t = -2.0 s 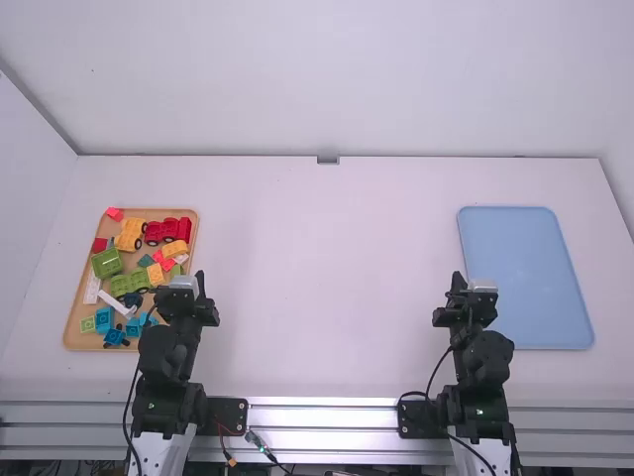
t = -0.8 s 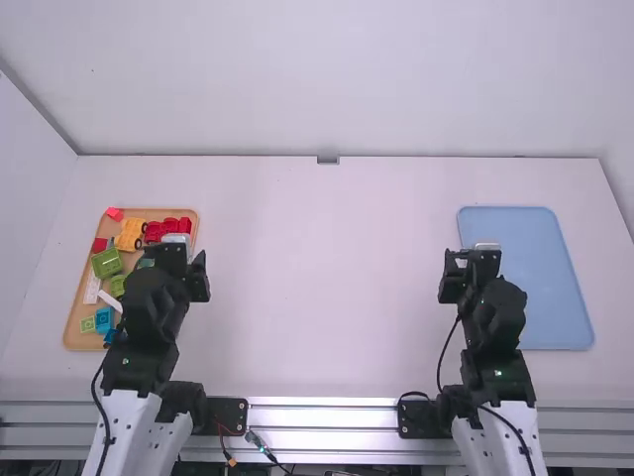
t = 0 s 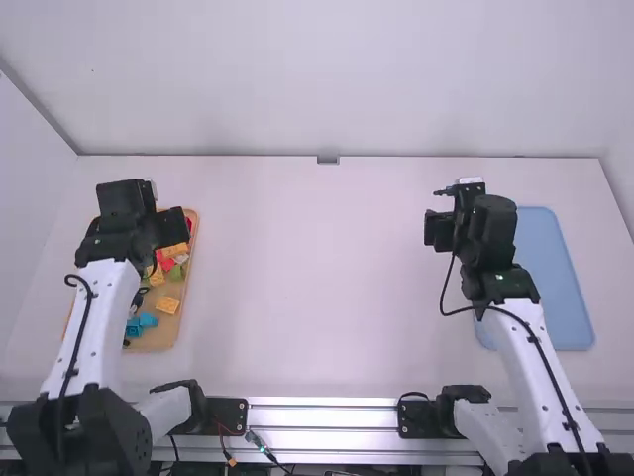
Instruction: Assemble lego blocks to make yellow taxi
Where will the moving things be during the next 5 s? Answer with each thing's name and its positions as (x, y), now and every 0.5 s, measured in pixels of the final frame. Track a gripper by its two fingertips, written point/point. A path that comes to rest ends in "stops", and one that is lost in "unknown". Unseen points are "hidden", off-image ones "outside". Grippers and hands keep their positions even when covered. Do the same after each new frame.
yellow wheeled car chassis: hidden (131, 235) (131, 235) (131, 235) (131, 235) (131, 235) (131, 234) (131, 225) (168, 203) (298, 245) (325, 285)
robot's left gripper: (143, 231)/(181, 221) (109, 218)/(152, 205) (90, 224)/(132, 219) (105, 234)/(142, 234) (113, 236)/(143, 238) (117, 238)/(145, 240) (122, 242)/(145, 243) (114, 237)/(136, 237) (146, 206)/(168, 214) (294, 244)/(300, 267) (322, 282)/(320, 304)
robot's right gripper: (427, 212)/(467, 207) (416, 202)/(461, 194) (415, 204)/(460, 196) (415, 203)/(459, 199) (411, 203)/(455, 199) (411, 203)/(455, 199) (411, 203)/(455, 199) (411, 203)/(455, 199) (411, 207)/(454, 202) stops

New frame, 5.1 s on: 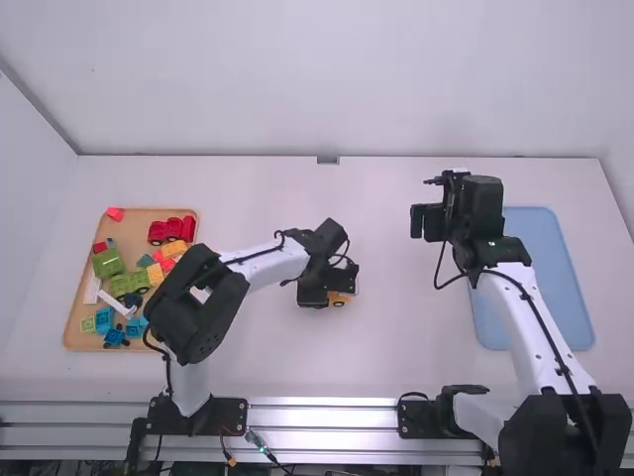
robot's left gripper: (319, 282)/(318, 305) (313, 278)/(313, 307) (308, 267)/(311, 305) (207, 225)/(244, 239) (149, 264)/(177, 252) (153, 278)/(174, 269) (145, 281)/(168, 271) (148, 283)/(168, 275) (152, 282)/(166, 277) (157, 280)/(165, 277) (208, 222)/(217, 223)
robot's right gripper: (411, 211)/(454, 205) (411, 210)/(454, 205) (411, 210)/(454, 205) (411, 210)/(454, 204) (411, 210)/(454, 205) (411, 210)/(454, 205) (411, 209)/(454, 204) (411, 209)/(454, 205) (411, 209)/(454, 204) (408, 208)/(450, 203) (357, 195)/(389, 180)

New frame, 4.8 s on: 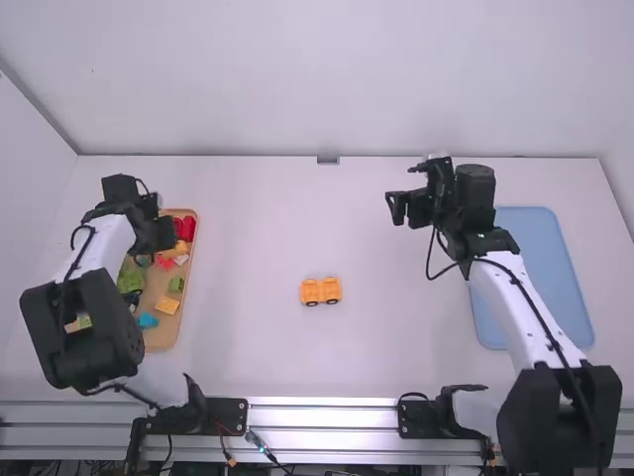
yellow sloped brick: hidden (305, 213) (316, 218) (317, 223) (317, 223) (338, 239) (359, 256) (371, 276) (365, 285) (363, 290) (363, 291)
robot's left gripper: (163, 245)/(173, 242) (279, 213)/(285, 219) (319, 219)/(321, 228) (321, 225)/(323, 234) (321, 223)/(323, 237) (310, 216)/(322, 247) (299, 209)/(317, 238) (294, 197)/(314, 227) (292, 199)/(313, 228) stops
robot's right gripper: (387, 196)/(426, 185) (323, 214)/(337, 187) (325, 228)/(322, 203) (317, 235)/(313, 216) (317, 228)/(315, 219) (334, 216)/(333, 208) (349, 243)/(357, 241) (367, 262)/(379, 263) (370, 278)/(376, 287) (367, 279)/(370, 300) (364, 251)/(384, 284)

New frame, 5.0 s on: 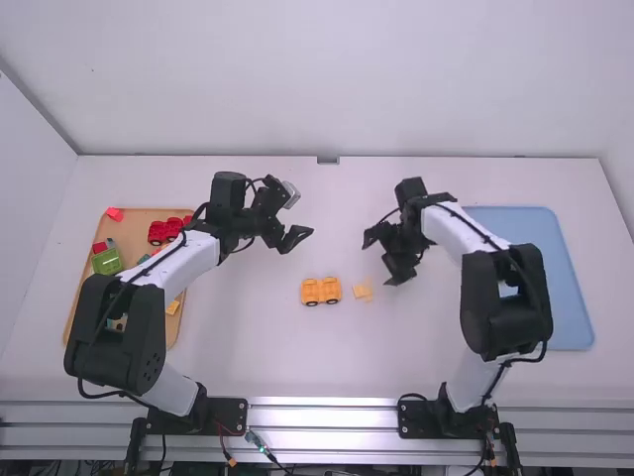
yellow sloped brick: (363, 291) (363, 290) (363, 290) (363, 290) (363, 289) (361, 287) (356, 281) (347, 279) (336, 283) stops
robot's left gripper: (290, 202)/(311, 230) (289, 203)/(310, 232) (302, 230)/(308, 268) (309, 249)/(311, 287) (309, 252)/(312, 289) (310, 253)/(312, 291) (316, 269)/(318, 306) (316, 278)/(318, 304) stops
robot's right gripper: (364, 251)/(384, 284) (362, 220)/(392, 199) (369, 266)/(364, 227) (361, 293)/(359, 255) (362, 301)/(364, 265) (362, 292)/(362, 280) (360, 288)/(359, 279) (345, 283)/(343, 273) (329, 292)/(329, 282) (333, 291)/(333, 281) (333, 298)/(333, 273)

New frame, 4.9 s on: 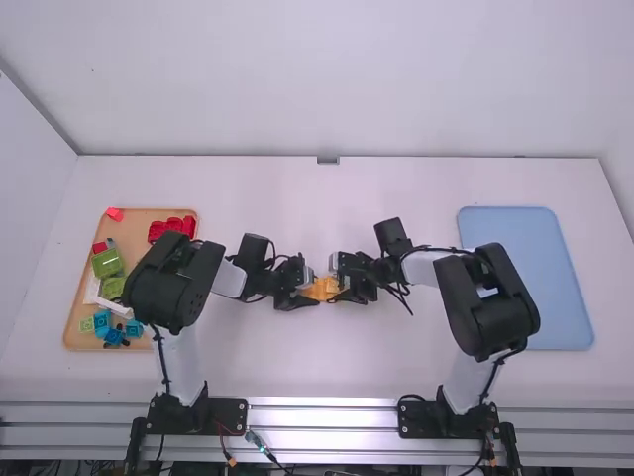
yellow sloped brick: (335, 287) hidden (365, 289) (365, 289) (365, 289) (364, 288) (362, 286) (344, 280) (331, 281) stops
robot's right gripper: (333, 297)/(333, 274) (337, 291)/(337, 265) (357, 295)/(359, 269) (363, 299)/(365, 271) (360, 300)/(361, 275) (358, 294)/(357, 275) (359, 293)/(359, 283) (340, 282)/(339, 271) (326, 288)/(325, 278) stops

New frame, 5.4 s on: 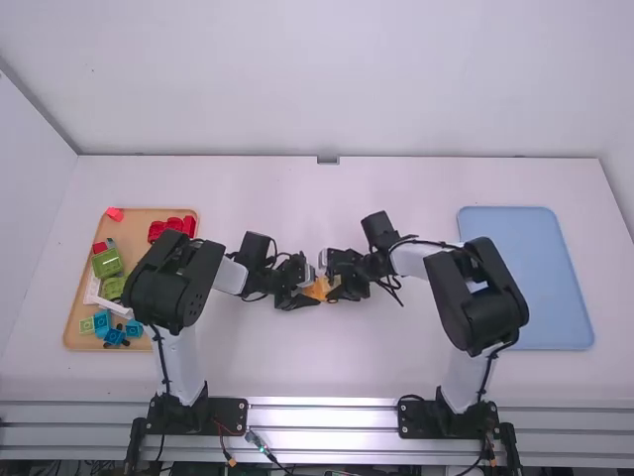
robot's left gripper: (317, 281)/(318, 301) (317, 280)/(319, 301) (317, 281)/(318, 302) (318, 280)/(318, 302) (316, 278)/(317, 299) (315, 270)/(318, 301) (304, 268)/(309, 300) (221, 230)/(253, 248) (140, 309)/(162, 274) (157, 312)/(166, 295) (162, 313)/(175, 292)
robot's right gripper: (327, 296)/(326, 276) (327, 282)/(327, 282) (328, 285)/(328, 285) (326, 286)/(326, 286) (327, 277)/(327, 277) (347, 260)/(361, 227) (347, 257)/(366, 227) (344, 242)/(365, 213) (344, 228)/(368, 200) stops

